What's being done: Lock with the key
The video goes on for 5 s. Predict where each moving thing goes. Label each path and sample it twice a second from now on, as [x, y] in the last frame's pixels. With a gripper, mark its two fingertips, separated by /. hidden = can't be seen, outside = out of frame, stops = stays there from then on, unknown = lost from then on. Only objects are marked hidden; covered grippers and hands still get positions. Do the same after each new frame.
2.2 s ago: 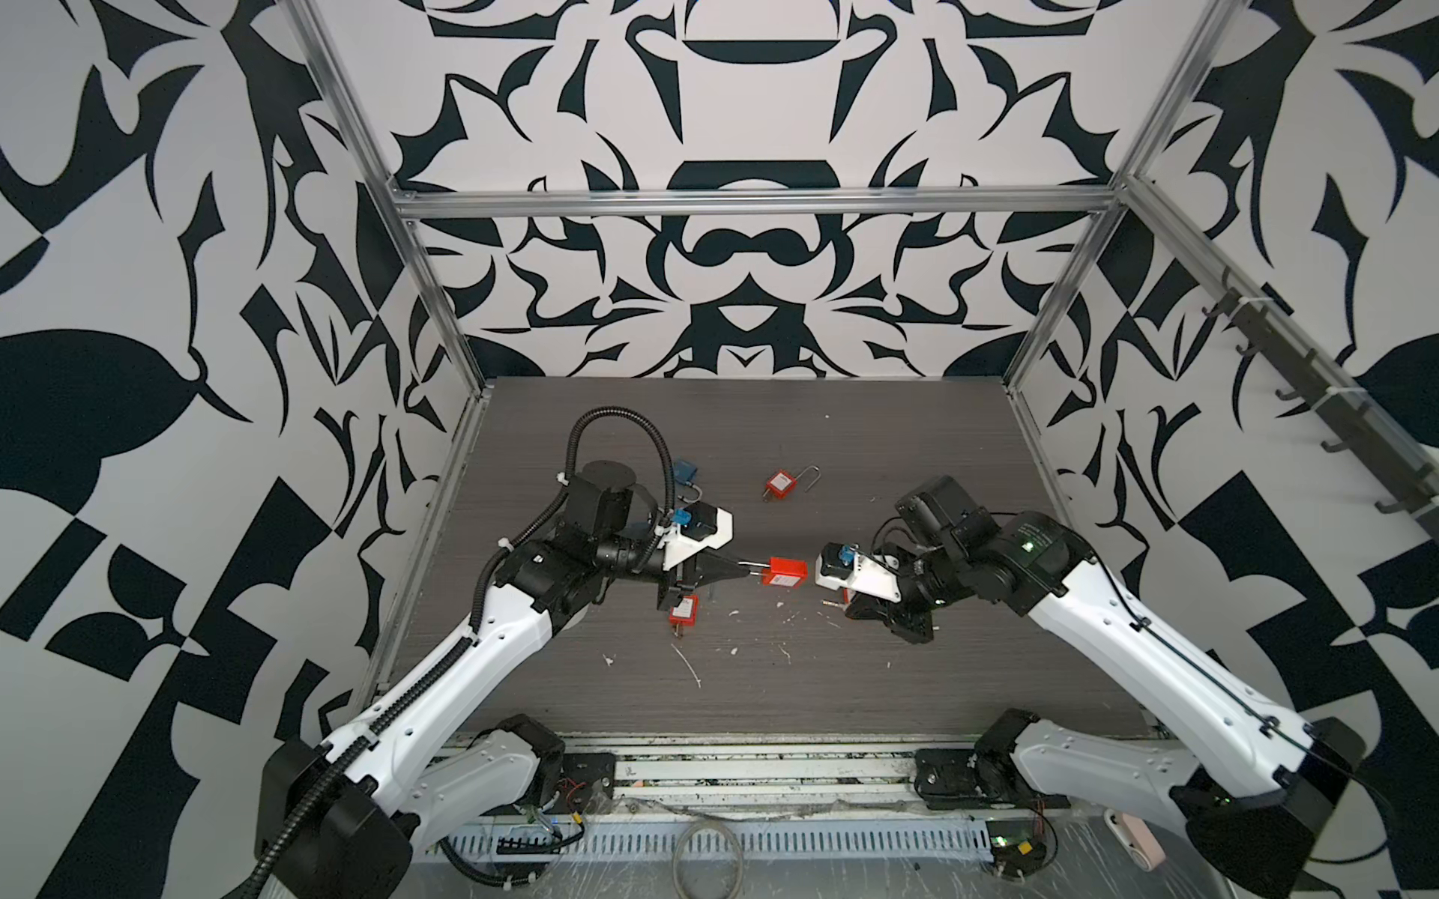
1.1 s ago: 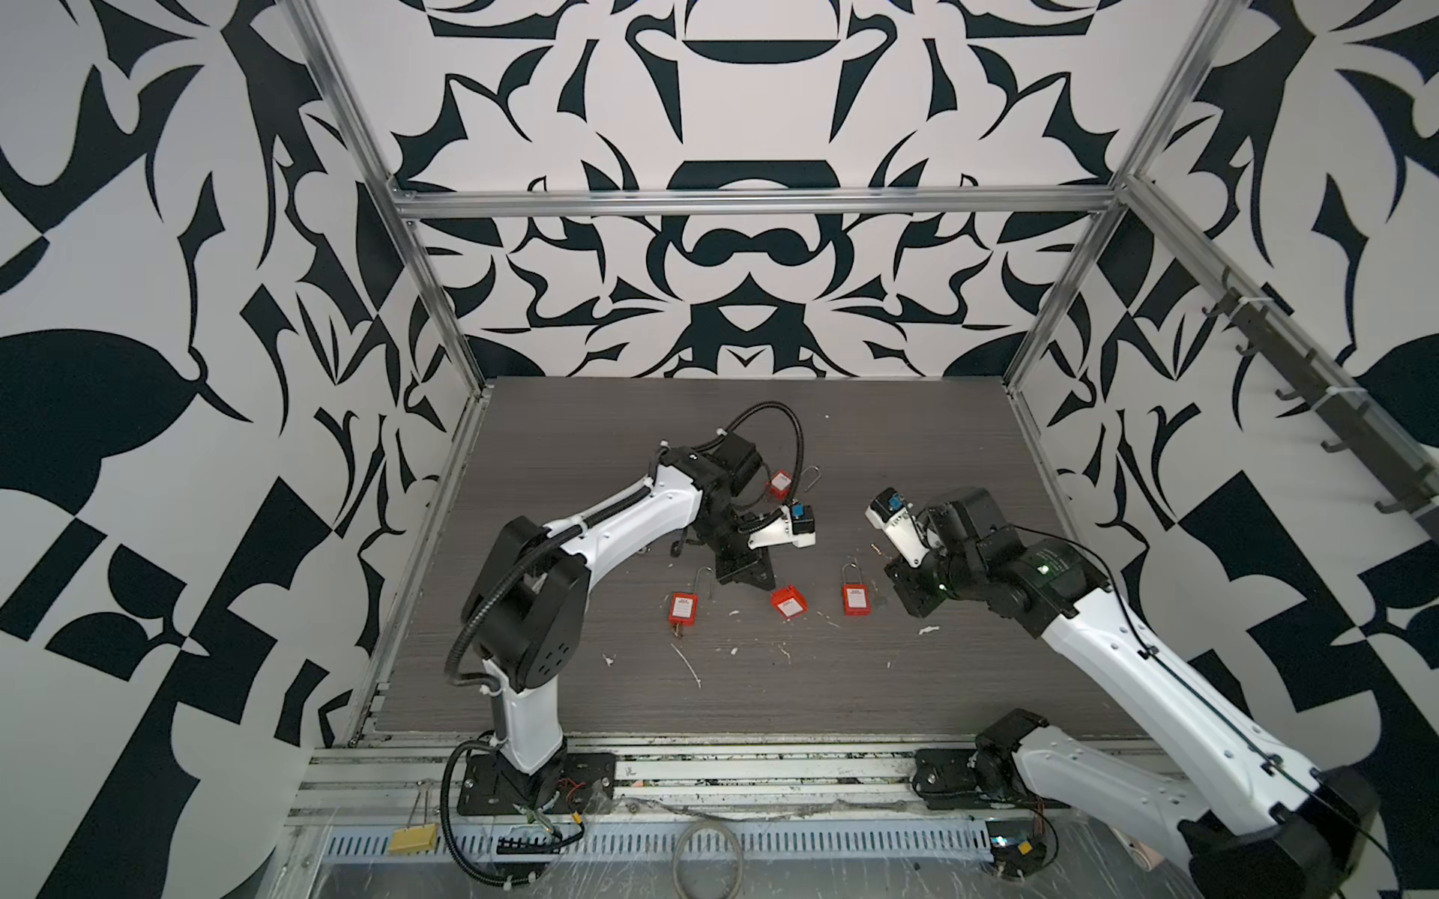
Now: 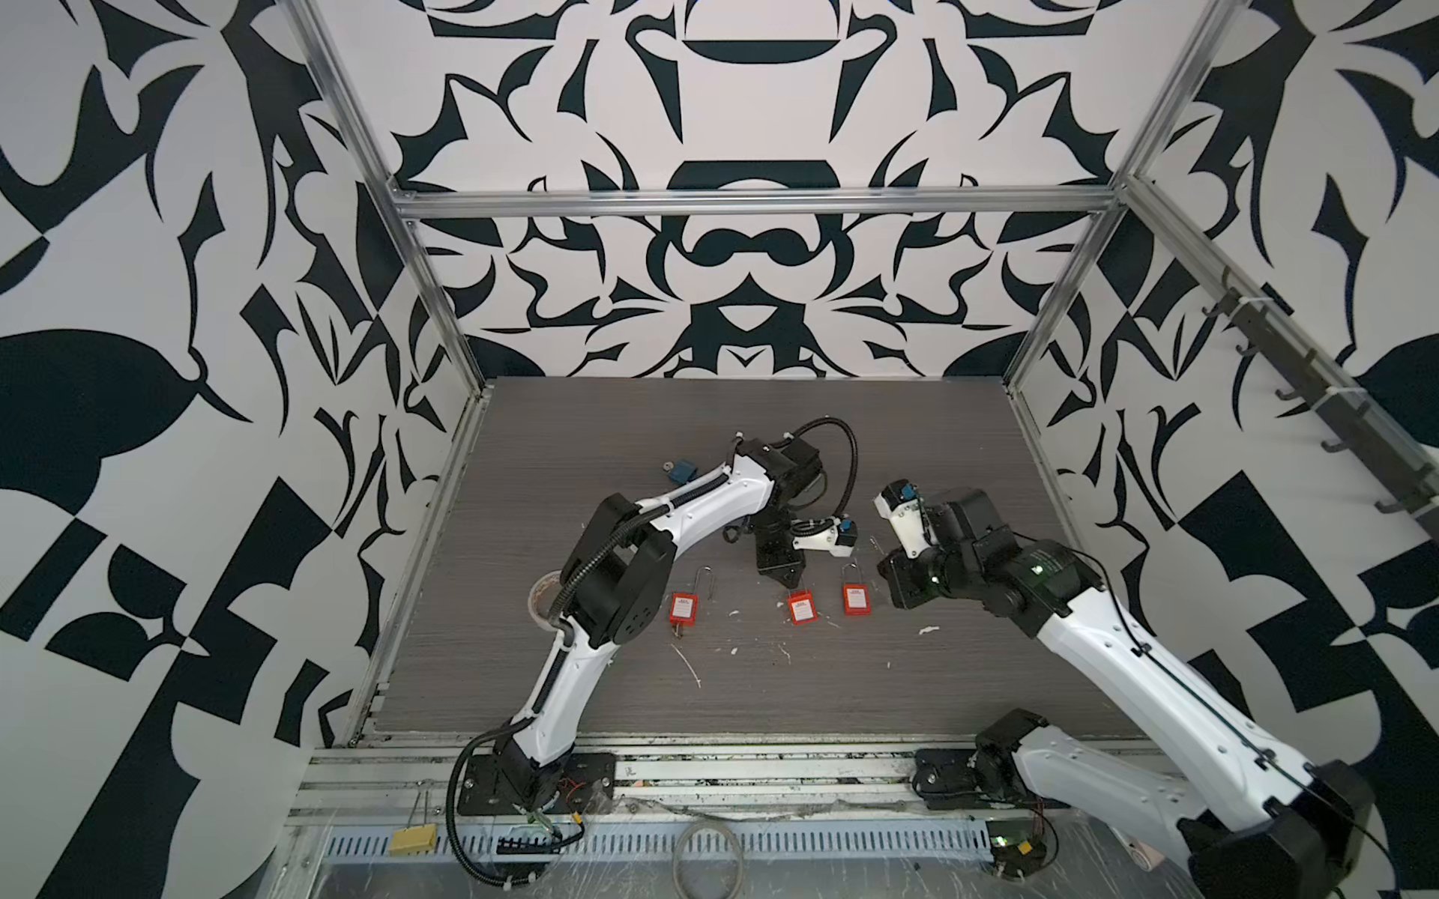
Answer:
red padlock: [684, 609] [684, 609] [684, 609] [684, 609] [684, 609] [684, 609] [684, 609] [684, 609] [687, 611] [718, 610] [722, 607]
robot's left gripper: [793, 579]/[793, 587] [801, 564]/[803, 583] [777, 516]/[786, 540] [716, 518]/[739, 557] [702, 507]/[740, 549] [681, 509]/[727, 540] [644, 555]/[698, 566] [637, 604]/[693, 606] [673, 611]/[727, 610] [710, 611]/[761, 608] [639, 531]/[687, 521]
robot's right gripper: [880, 568]/[881, 568] [884, 575]/[885, 574] [866, 594]/[867, 594] [824, 609]/[824, 609] [816, 607]/[817, 607] [815, 605]/[827, 605] [821, 579]/[844, 578] [823, 574]/[850, 572] [818, 573]/[845, 572] [819, 577]/[846, 574] [764, 587]/[792, 576]

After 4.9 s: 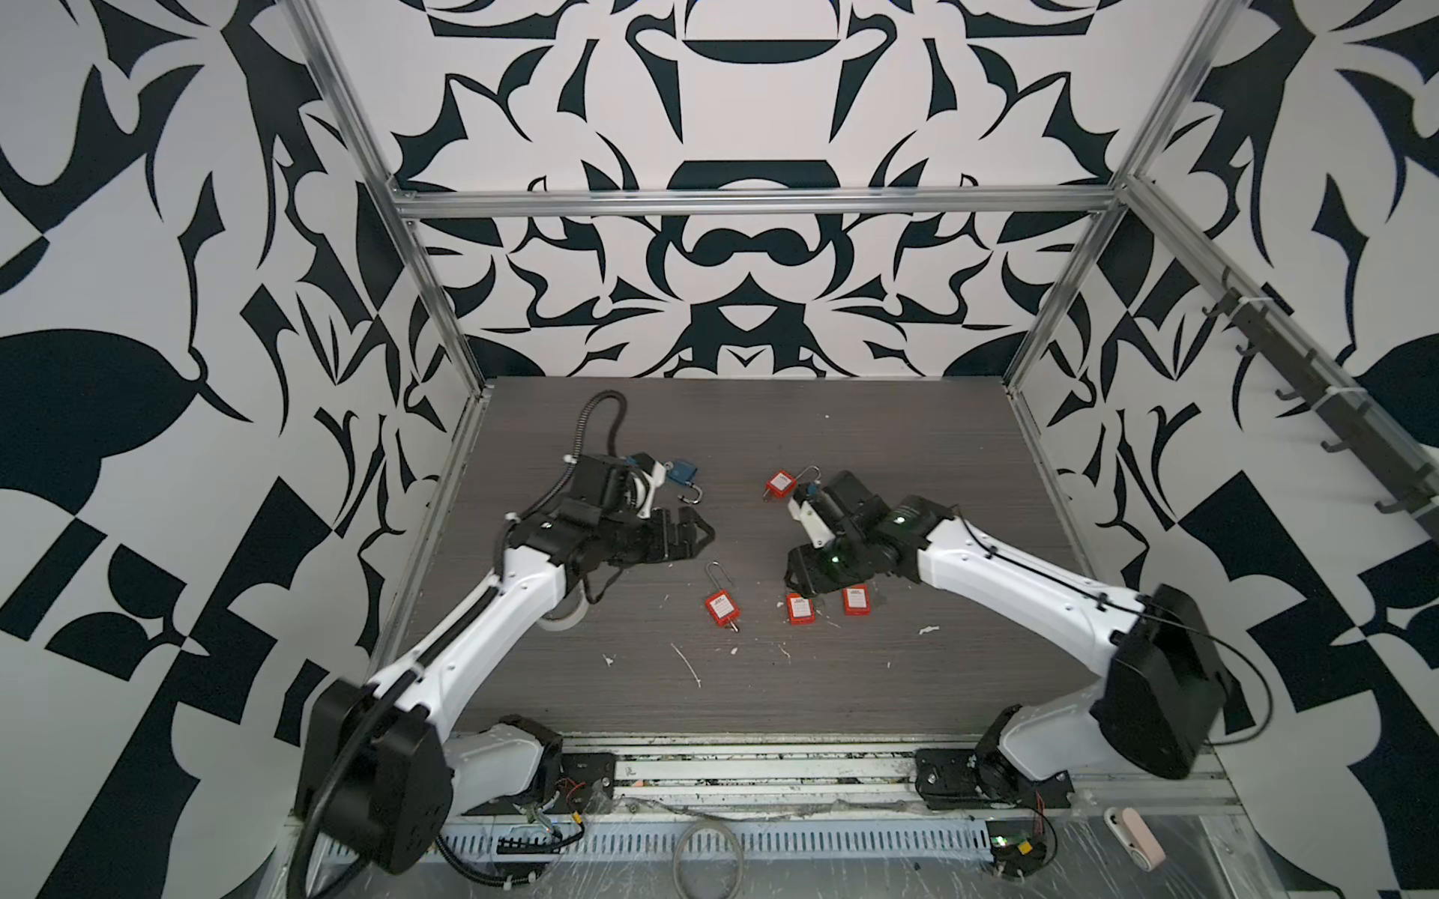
red padlock: [722, 607] [722, 607] [724, 607] [727, 609] [732, 607] [744, 602] [771, 613] [773, 620] [777, 623] [782, 623] [781, 610]
robot's left gripper: [665, 544]/[712, 536] [600, 542]/[648, 525] [602, 549]/[649, 533] [603, 554]/[649, 537] [603, 553]/[650, 538] [628, 550]/[663, 544] [702, 565]/[713, 584] [728, 596]/[728, 619] [738, 604]/[739, 620] stops
robot's right gripper: [787, 582]/[815, 574] [719, 605]/[747, 589] [714, 612]/[741, 595] [713, 614]/[734, 600] [720, 614]/[737, 602] [745, 609]/[754, 589] [779, 631]/[780, 607] [782, 638]/[783, 613] [781, 641]/[781, 616] [783, 638]/[782, 606] [792, 609]/[793, 563]

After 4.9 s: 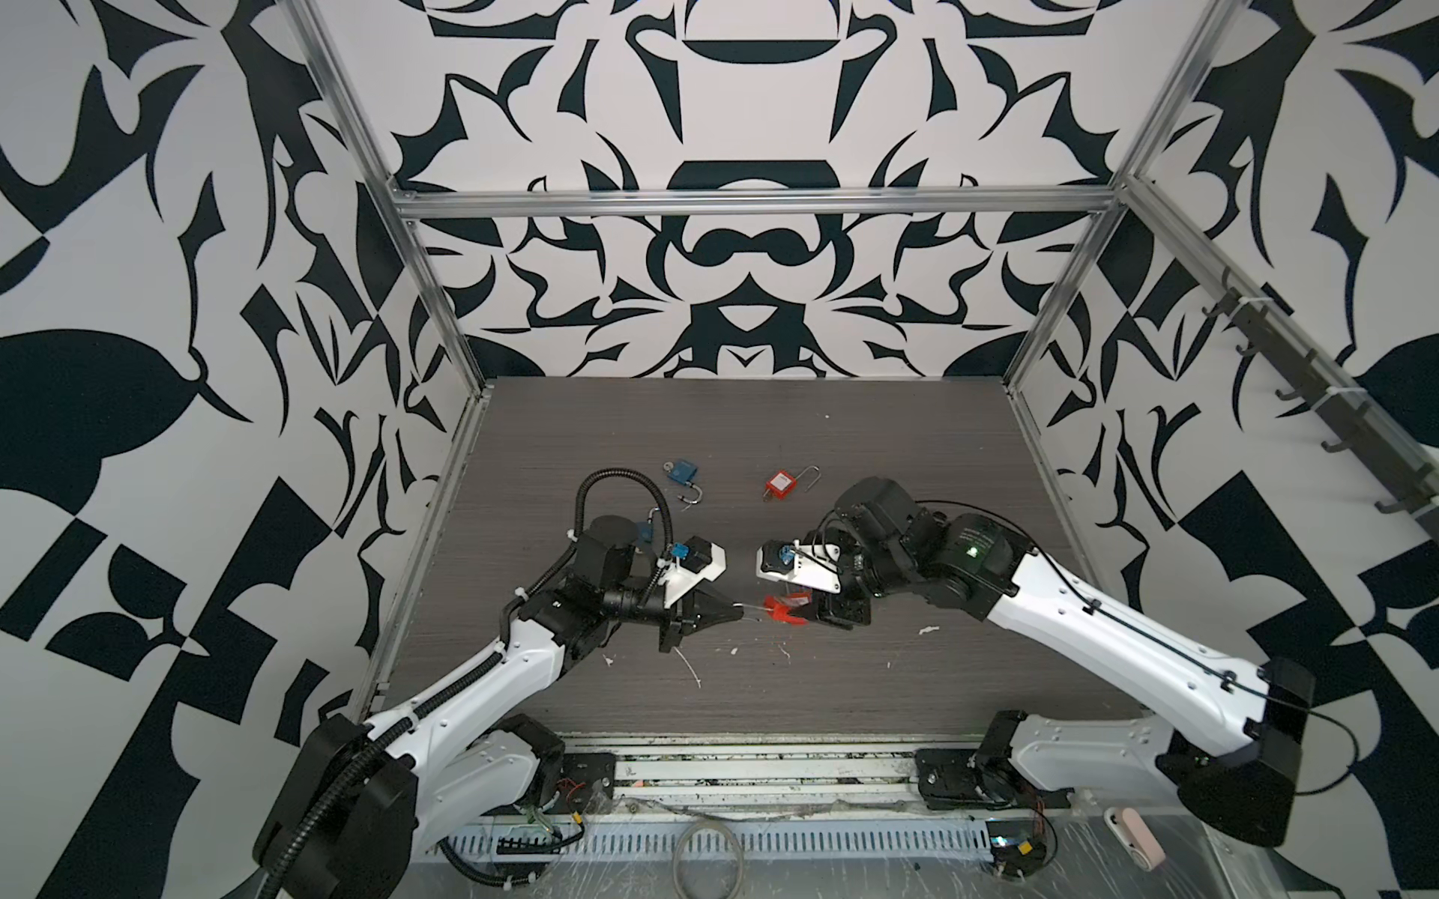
robot's right gripper: [791, 610]/[792, 565] [793, 622]/[792, 581] [790, 628]/[788, 605] [789, 633]/[787, 619] [795, 624]/[794, 611] [793, 614]/[792, 581] [833, 622]/[834, 588] [820, 631]/[822, 599] [817, 615]/[823, 576] [847, 639]/[849, 601] [823, 623]/[823, 599]

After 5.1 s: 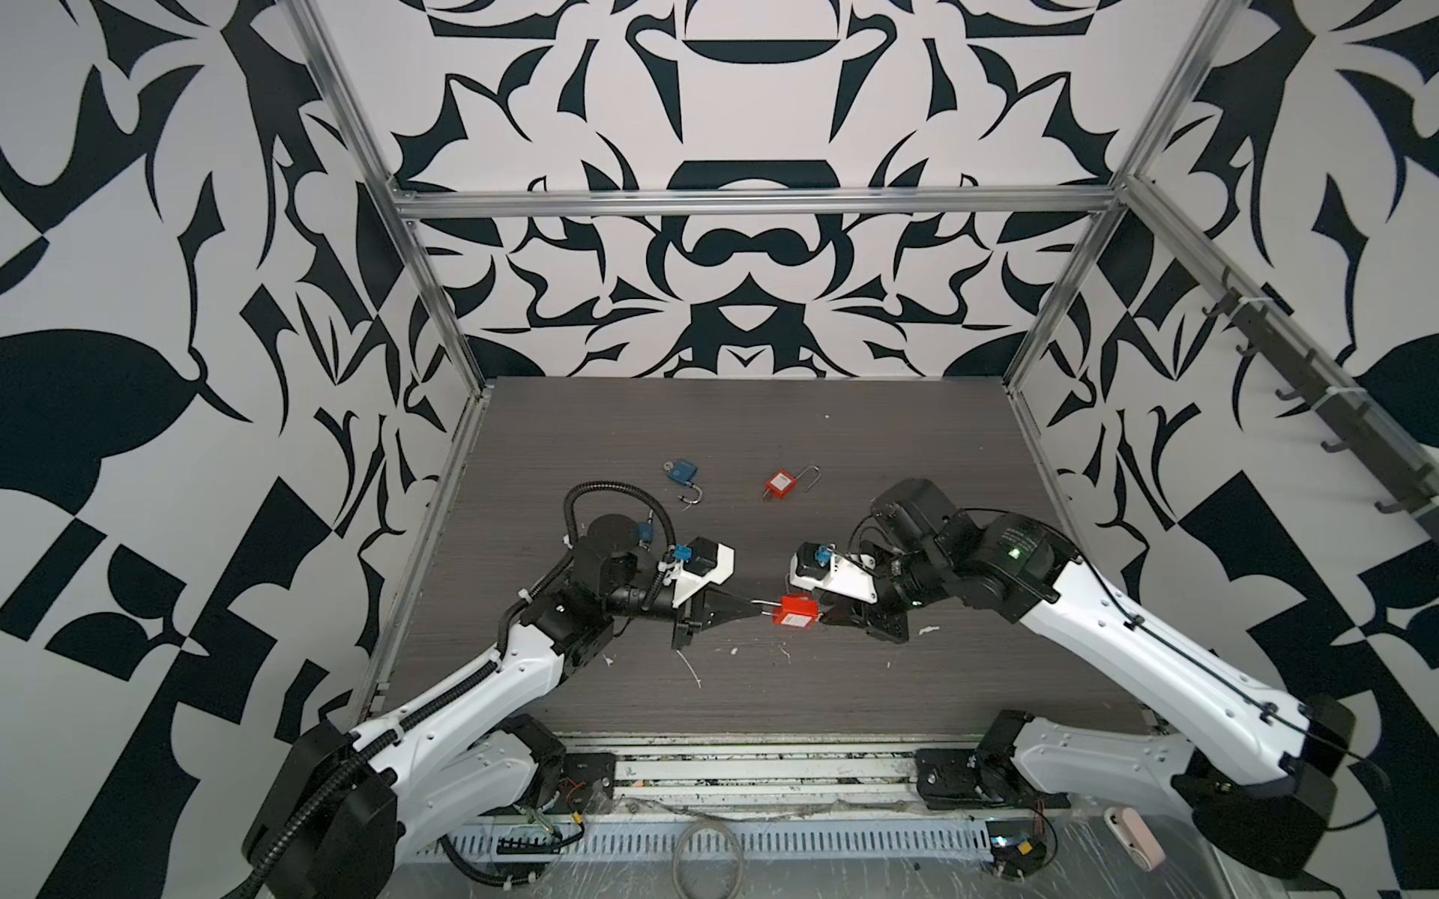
red padlock: [794, 609] [794, 612] [794, 612] [796, 610] [796, 613] [798, 614] [797, 612] [788, 607] [781, 609] [774, 605] [757, 601]
robot's left gripper: [762, 607]/[762, 610] [761, 609]/[761, 612] [759, 604]/[759, 607] [760, 605]/[760, 607] [762, 606]/[762, 609] [763, 607]/[763, 609] [763, 606]/[763, 608] [753, 601]/[753, 603] [749, 602]/[748, 605] [745, 599]/[745, 601] [729, 589]/[729, 591]
robot's right gripper: [822, 619]/[822, 603] [824, 619]/[824, 618] [827, 614]/[827, 613] [829, 612]/[829, 612] [841, 624]/[839, 600] [831, 631]/[830, 608] [824, 620]/[824, 619] [822, 615]/[821, 614] [818, 615]/[818, 614] [849, 611]/[849, 610] [827, 591]/[827, 590]

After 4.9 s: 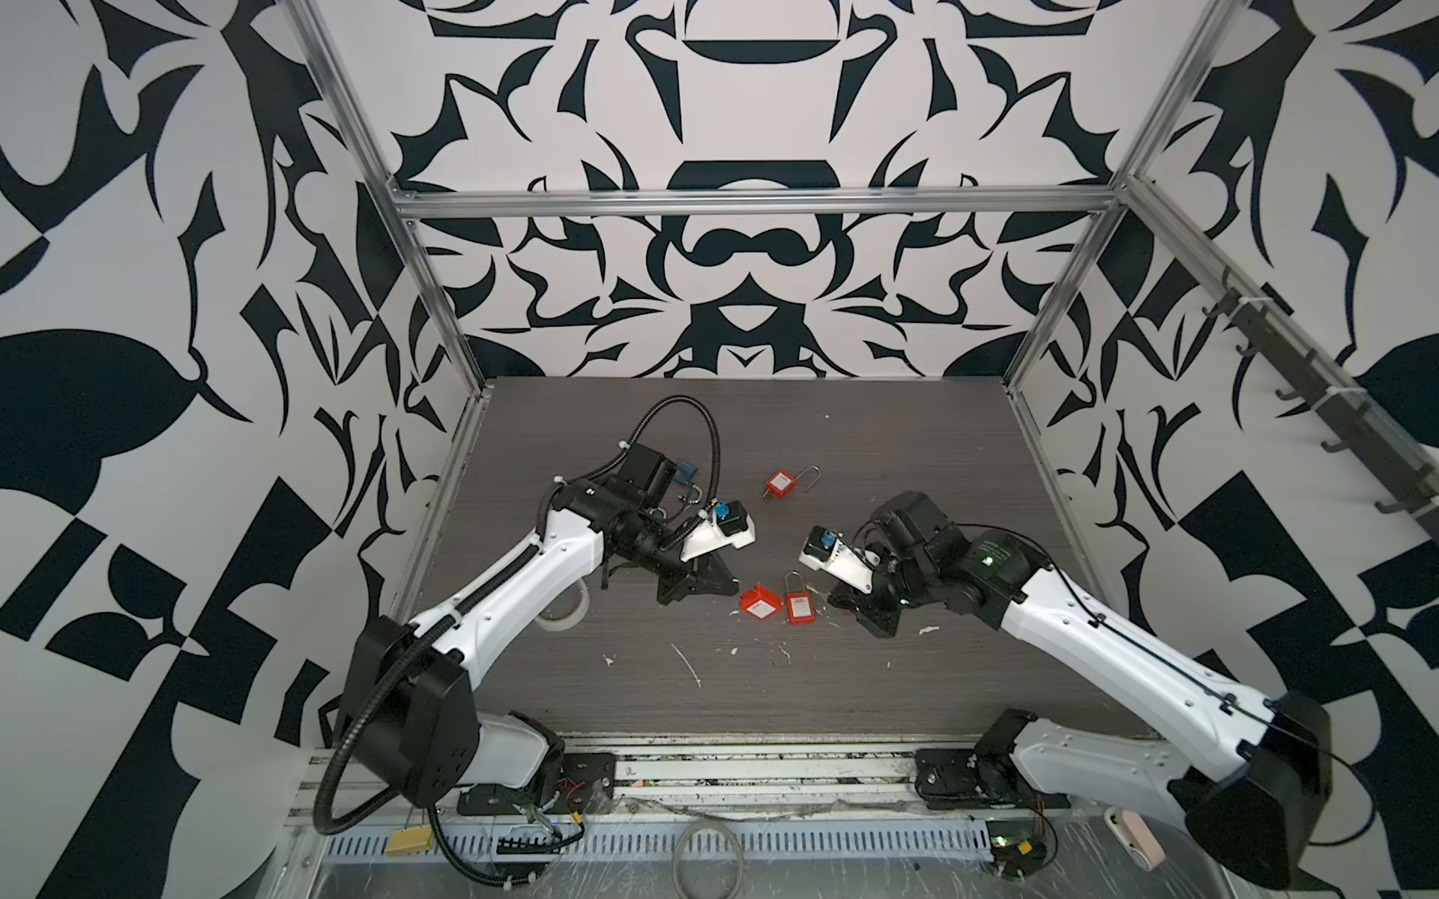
robot's left gripper: [735, 588]/[735, 590] [725, 589]/[725, 590] [730, 591]/[731, 593] [734, 590]/[734, 593] [739, 577]/[742, 588] [730, 530]/[737, 545] [686, 512]/[702, 528] [667, 504]/[693, 521] [670, 495]/[699, 514] stops
robot's right gripper: [831, 600]/[832, 599] [826, 586]/[827, 586] [809, 601]/[809, 601] [796, 612]/[796, 612] [794, 609]/[795, 609] [787, 609]/[788, 609] [771, 612]/[772, 612] [765, 606]/[781, 605] [787, 507]/[818, 502] [772, 472]/[815, 479] [765, 463]/[799, 477]

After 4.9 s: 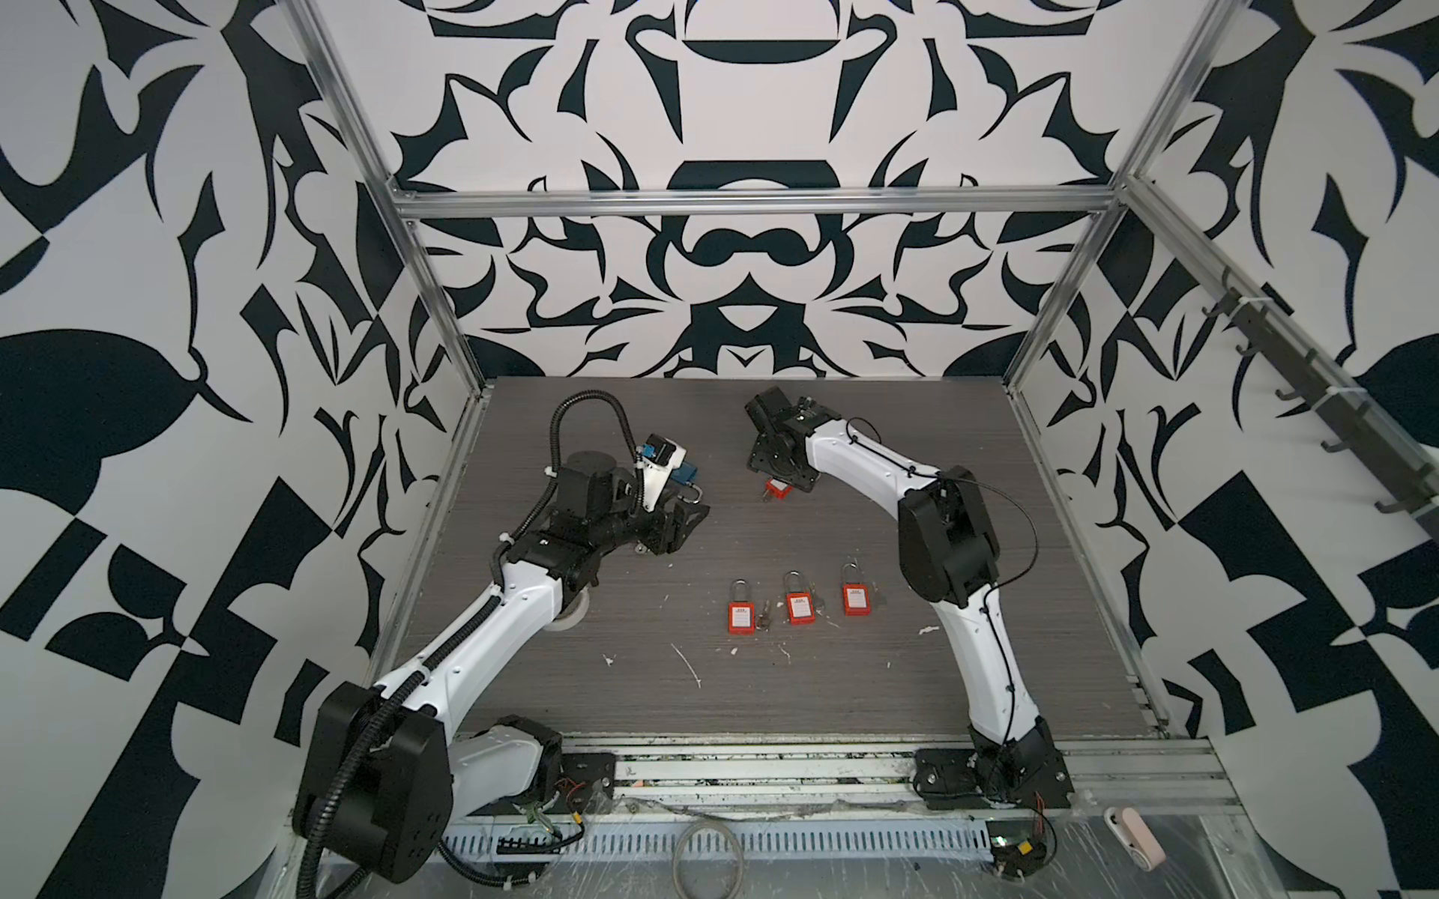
red padlock: [780, 483] [780, 483] [784, 489] [780, 517] [766, 542] [764, 548] [762, 536] [759, 524] [760, 525] [763, 530] [767, 535]
robot's left gripper: [679, 489]/[707, 509] [680, 486]/[707, 507] [680, 490]/[706, 510] [681, 491]/[706, 511] [677, 497]/[702, 516] [677, 498]/[702, 517] [673, 499]/[698, 520] [684, 489]/[704, 520] [716, 503]/[721, 529] [726, 518]/[727, 531] [733, 529]/[733, 531]
robot's right gripper: [764, 462]/[799, 475] [770, 472]/[799, 485] [776, 480]/[798, 489] [772, 510]/[792, 510] [755, 553]/[770, 543] [761, 555]/[780, 541] [765, 558]/[778, 545] [760, 531]/[764, 510] [772, 544]/[771, 520] [776, 551]/[774, 528] [779, 554]/[776, 529]

